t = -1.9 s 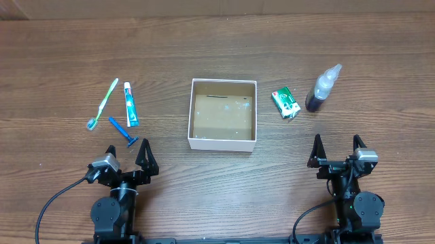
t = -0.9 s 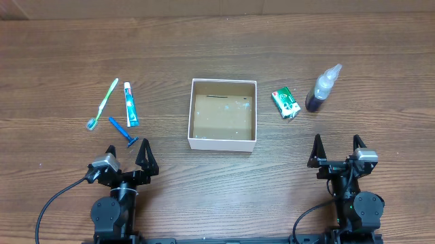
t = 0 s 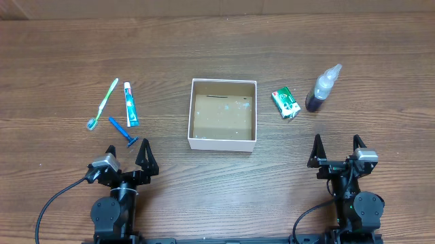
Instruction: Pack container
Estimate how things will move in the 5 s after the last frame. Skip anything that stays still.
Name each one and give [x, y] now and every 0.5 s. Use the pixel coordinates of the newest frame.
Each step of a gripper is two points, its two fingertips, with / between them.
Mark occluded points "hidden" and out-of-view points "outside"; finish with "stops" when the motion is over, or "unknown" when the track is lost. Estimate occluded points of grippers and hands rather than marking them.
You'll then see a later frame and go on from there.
clear pump bottle with dark liquid: [322, 89] [322, 89] [322, 89] [322, 89] [322, 89] [322, 89] [322, 89] [322, 89] [318, 81] [312, 70] [306, 60]
robot's right gripper: [318, 135]/[354, 136] [318, 135]/[354, 136] [304, 141]/[337, 137] [321, 115]/[359, 114] [312, 80]/[347, 87] [313, 77]/[347, 84] [307, 84]/[336, 90] [310, 78]/[334, 84] [317, 79]/[331, 82] [320, 75]/[334, 78] [311, 48]/[326, 50]

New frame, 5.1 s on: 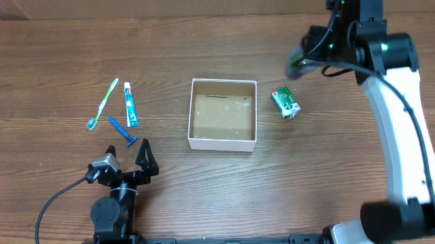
clear pump bottle with dark liquid: [305, 58] [259, 67] [224, 86] [207, 96] [204, 97] stops
robot's right gripper: [301, 42]/[316, 44] [232, 54]/[247, 54] [209, 67]/[223, 66] [205, 72]/[218, 72] [201, 71]/[218, 71] [199, 72]/[218, 71] [206, 58]/[233, 57] [289, 61]/[318, 69] [273, 91]/[299, 92] [271, 102]/[295, 100] [277, 107]/[295, 105]

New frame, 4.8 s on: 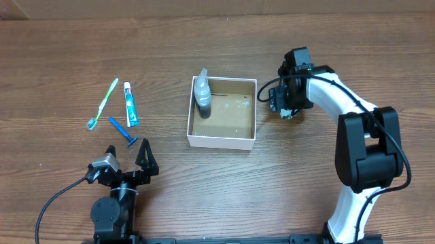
green soap packet: [286, 104] [289, 110] [290, 112] [290, 112] [290, 112] [289, 112] [291, 112] [290, 98] [266, 86] [237, 100] [232, 108]
robot's right gripper: [273, 106]/[295, 103] [280, 112]/[297, 110] [289, 73]/[309, 73] [283, 86]/[309, 88] [278, 108]/[302, 111] [278, 108]/[298, 110] [284, 113]/[297, 114] [287, 89]/[302, 91] [246, 76]/[261, 75] [227, 100]/[241, 99] [225, 104]/[239, 103]

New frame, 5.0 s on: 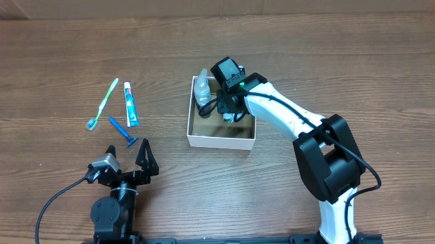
robot's left gripper: [114, 146]/[145, 140] [114, 146]/[145, 140] [114, 146]/[145, 140] [114, 146]/[145, 140] [114, 146]/[145, 140] [112, 133]/[144, 125] [122, 98]/[157, 95] [126, 99]/[156, 93] [117, 101]/[147, 93] [123, 102]/[145, 96] [126, 106]/[146, 101]
robot's right gripper: [225, 104]/[239, 103] [222, 103]/[242, 102] [215, 94]/[241, 93] [281, 58]/[319, 69] [350, 62]/[384, 85] stops

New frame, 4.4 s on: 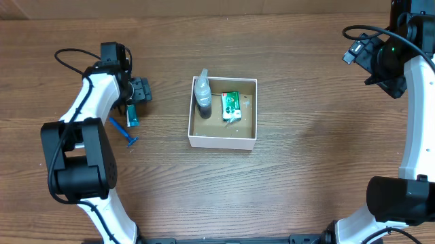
teal toothpaste tube: [130, 104] [133, 104] [135, 103] [126, 80] [202, 85] [217, 121] [224, 136] stops
robot's left gripper: [121, 101]/[146, 95] [125, 106]/[147, 101] [134, 103]/[136, 103] [127, 78]/[130, 78] [202, 74]/[205, 76] [229, 102]/[231, 105] [220, 94]/[226, 102] [112, 83]/[137, 83] [121, 124]/[145, 115] [121, 142]/[142, 130] [122, 142]/[140, 130]

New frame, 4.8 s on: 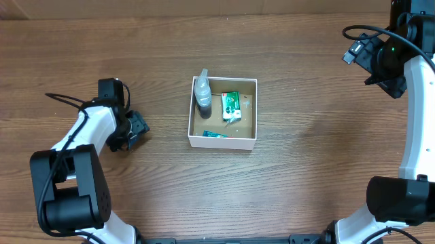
blue razor: [124, 131] [125, 122] [125, 112] [138, 104] [202, 103] [229, 117] [222, 127] stops
robot's left gripper: [122, 143]/[142, 131] [125, 138]/[133, 132] [129, 137]/[130, 136] [140, 86]/[141, 85] [208, 99]/[209, 100] [220, 121]/[220, 122] [217, 120]/[221, 131] [231, 93]/[238, 108] [130, 57]/[161, 65] [88, 96]/[114, 92] [97, 108]/[122, 106]

